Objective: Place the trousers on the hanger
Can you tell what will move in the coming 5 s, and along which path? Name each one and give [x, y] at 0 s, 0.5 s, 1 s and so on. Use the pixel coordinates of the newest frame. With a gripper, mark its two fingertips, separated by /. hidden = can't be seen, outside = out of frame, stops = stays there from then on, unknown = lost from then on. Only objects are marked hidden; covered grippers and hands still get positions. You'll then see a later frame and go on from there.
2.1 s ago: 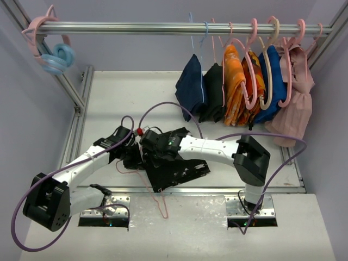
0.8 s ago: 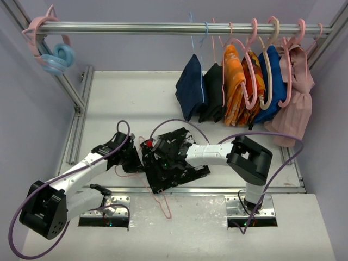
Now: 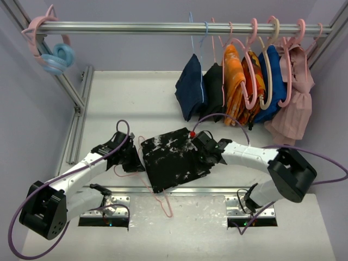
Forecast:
black and white patterned trousers: [173, 160] [173, 160] [173, 160] [173, 160] [173, 160] [173, 160] [173, 160] [166, 160] [156, 155] [148, 142] [145, 125]
pink wire hanger: [147, 176] [147, 174] [146, 172] [146, 171] [146, 171] [146, 171] [143, 170] [134, 170] [125, 157] [128, 132] [137, 106]
left gripper: [145, 169]/[140, 172] [144, 167]/[140, 170] [143, 165]/[139, 167] [142, 158]/[134, 164] [141, 146]/[125, 157] [139, 135]/[117, 151] [115, 116]/[92, 119] [91, 109]/[65, 92] [85, 117]/[54, 98] [89, 123]/[59, 105] [96, 127]/[70, 111]
right gripper: [199, 171]/[204, 170] [187, 176]/[195, 177] [161, 189]/[173, 189] [149, 194]/[160, 193] [148, 194]/[159, 192] [148, 193]/[159, 192] [144, 192]/[153, 191] [134, 191]/[139, 190] [124, 177]/[127, 177] [124, 150]/[126, 151] [130, 121]/[132, 123]

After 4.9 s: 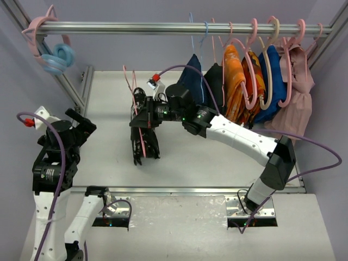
black and white patterned trousers: [144, 128] [150, 107] [155, 102] [160, 98] [162, 99] [163, 100] [163, 94] [160, 87] [165, 87] stops
pink wire hanger: [136, 109] [142, 86] [146, 74] [151, 63] [153, 64] [157, 69] [160, 68] stops
left gripper: [95, 127]/[68, 111] [105, 131]/[83, 114] [106, 131]/[84, 114] [107, 131]/[85, 114] [107, 131]/[85, 114] [108, 130]/[85, 114] [109, 131]/[87, 113] [113, 130]/[94, 112] [110, 125]/[90, 106] [105, 129]/[83, 111] [107, 134]/[86, 118]
right gripper: [129, 124]/[131, 126] [133, 100]/[135, 102] [137, 86]/[138, 89] [140, 73]/[142, 75] [142, 73]/[144, 76] [146, 77]/[150, 82] [150, 81]/[166, 92] [165, 106]/[177, 113] [196, 136]/[207, 146] [225, 157]/[238, 159] [239, 164]/[252, 165]

